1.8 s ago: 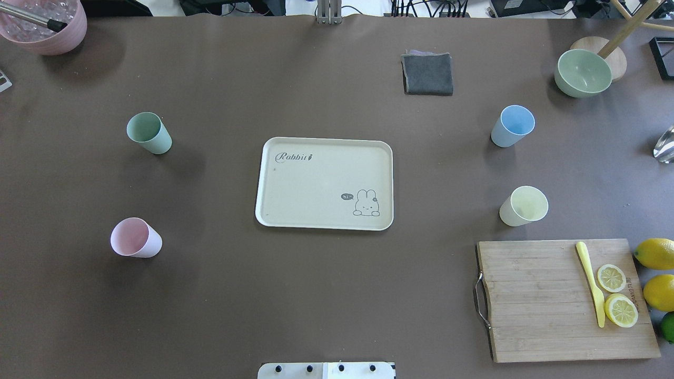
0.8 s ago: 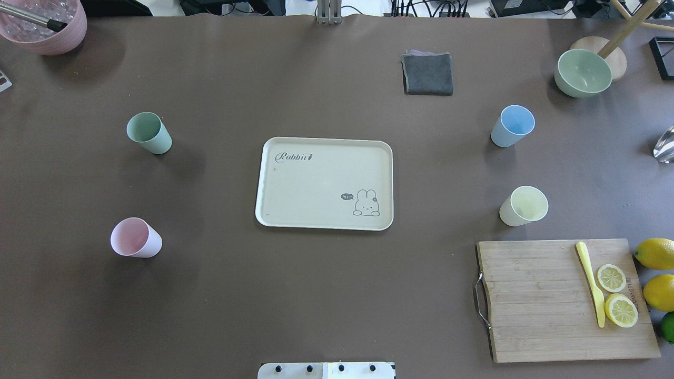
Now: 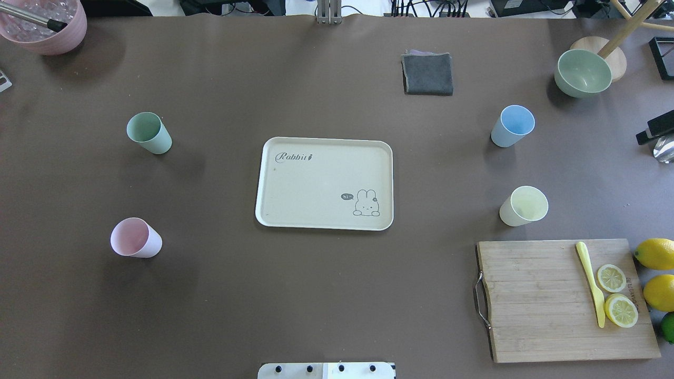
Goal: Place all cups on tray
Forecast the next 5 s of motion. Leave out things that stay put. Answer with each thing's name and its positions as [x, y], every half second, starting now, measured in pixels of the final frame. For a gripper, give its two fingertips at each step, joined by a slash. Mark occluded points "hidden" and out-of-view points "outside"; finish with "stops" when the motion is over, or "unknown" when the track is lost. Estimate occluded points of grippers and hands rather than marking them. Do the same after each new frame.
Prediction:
pale yellow cup: [523, 206] [523, 206] [523, 206] [523, 206] [513, 201] [464, 186] [415, 187] [370, 197] stops
pink cup: [136, 238] [136, 238] [136, 238] [136, 238] [136, 238] [136, 238] [136, 238] [136, 238] [169, 227] [229, 198] [268, 182]
robot's left gripper: outside [0, 180]/[46, 175] [49, 194]/[93, 188] [77, 196]/[120, 187] [99, 207]/[141, 197] [104, 223]/[140, 216] [94, 231]/[129, 227] [107, 244]/[134, 241] [143, 237]/[144, 237] [219, 199]/[220, 198] [259, 182]/[260, 182]
robot's right gripper: [639, 141]/outside [586, 156]/[624, 156] [540, 175]/[577, 174] [521, 198]/[555, 195] [524, 202]/[531, 201] [482, 183]/[484, 183] [413, 191]/[414, 191] [386, 197]/[388, 197] [376, 189]/[388, 190] [411, 154]/[450, 161] [473, 117]/[511, 121]

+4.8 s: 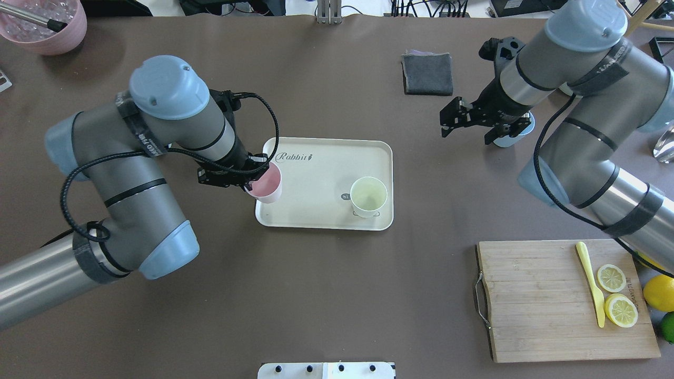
pink cup: [264, 182] [273, 183] [282, 183] [290, 183] stops
blue cup: [513, 125] [512, 125] [512, 125] [501, 126] [446, 129] [391, 132] [359, 158] stops
green cup: hidden hidden hidden hidden hidden [150, 133] [150, 133] [150, 133] [162, 127] [216, 126] [278, 137]
robot's left gripper: [246, 187]/[247, 187] [268, 184]/[269, 183] [275, 187]/[283, 185] [215, 149]/[260, 141] [126, 117]/[172, 118] [88, 111]/[130, 116] [93, 116]/[132, 119] [111, 126]/[144, 128] [140, 126]/[143, 126] [204, 118]/[205, 118] [264, 140]/[265, 140]
robot's right gripper: [443, 135]/[482, 141] [504, 105]/[542, 106] [520, 111]/[557, 110] [523, 131]/[535, 131] [488, 119]/[489, 119] [408, 137]/[409, 137] [373, 162]/[375, 162] [367, 152]/[376, 153] [368, 117]/[406, 126] [414, 108]/[453, 116] [450, 111]/[489, 117]

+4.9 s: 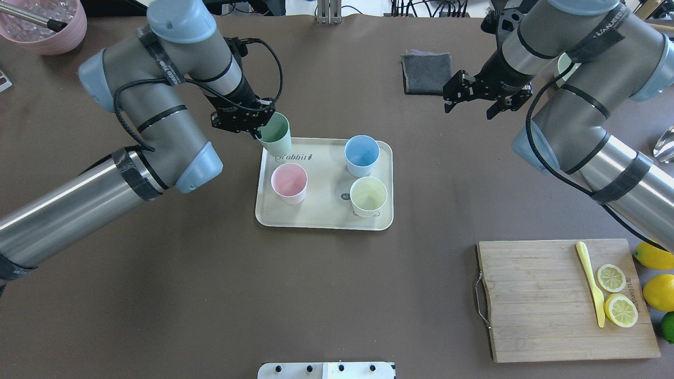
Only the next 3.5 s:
green cup: [274, 134] [294, 151] stops
robot's left gripper: [257, 135]/[257, 135] [278, 152]/[280, 151] [206, 121]/[242, 116] [62, 98]/[106, 102] outside outside outside outside
robot's right gripper: [446, 110]/[485, 116] [459, 113]/[497, 118] [498, 109]/[537, 112] [565, 108]/[604, 109] [649, 117]/outside outside outside outside

